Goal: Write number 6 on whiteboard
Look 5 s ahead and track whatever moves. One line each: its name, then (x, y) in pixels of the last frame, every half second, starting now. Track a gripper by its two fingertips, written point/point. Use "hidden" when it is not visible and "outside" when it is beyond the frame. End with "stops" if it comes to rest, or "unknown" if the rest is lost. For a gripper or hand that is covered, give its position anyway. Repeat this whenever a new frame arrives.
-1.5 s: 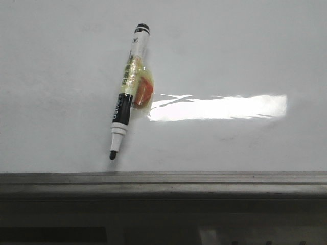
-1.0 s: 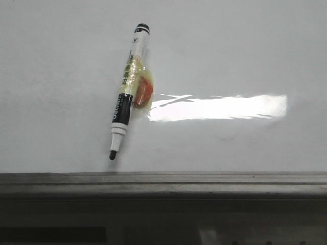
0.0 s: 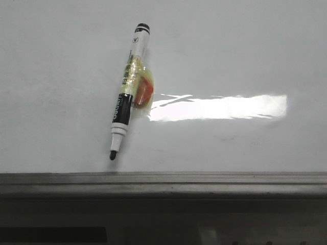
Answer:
black and white marker with taped red magnet: (130, 90) (130, 90) (130, 90) (130, 90) (130, 90) (132, 93) (150, 81) (191, 37) (218, 27) (225, 24) (233, 27)
black robot gripper: outside outside outside (73, 42)/(55, 49) (134, 64)/(99, 77) (142, 102)/(121, 59) (161, 111)/(139, 57) (205, 83)/(172, 35) (238, 80)/(201, 31) (248, 80)/(209, 31) (247, 90)/(208, 41)

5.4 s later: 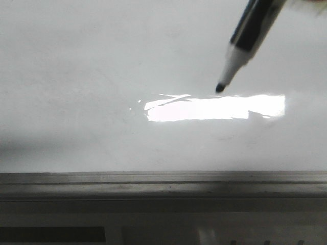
black and white marker with taped red magnet: (271, 0) (276, 3) (262, 1) (254, 1) (250, 2) (246, 3) (247, 3) (247, 3) (245, 2) (246, 2) (245, 7)

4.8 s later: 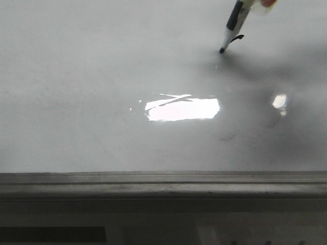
black and white marker with taped red magnet: (246, 2) (243, 16) (240, 29) (241, 36) (258, 20) (275, 3) (267, 0) (237, 2) (225, 4) (219, 5) (215, 6)
black robot gripper: outside outside outside (200, 10)/(228, 6) (128, 7)/(140, 9) (55, 5)/(52, 12) (199, 29)/(171, 4) (273, 40)/(226, 9) (277, 44)/(227, 13) (268, 49)/(220, 16) (260, 52)/(214, 18)

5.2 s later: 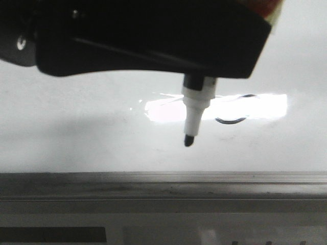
black and white marker with taped red magnet: (215, 5) (219, 6) (153, 53) (147, 60) (142, 61) (144, 57) (153, 60) (155, 63) stops
black robot gripper: (260, 51)/(214, 17) (266, 51)/(219, 17) (174, 82)/(130, 10) (167, 86)/(157, 16) (162, 85)/(177, 17) (161, 78)/(184, 14) (165, 78)/(186, 14) outside outside outside (47, 16)/(36, 22)

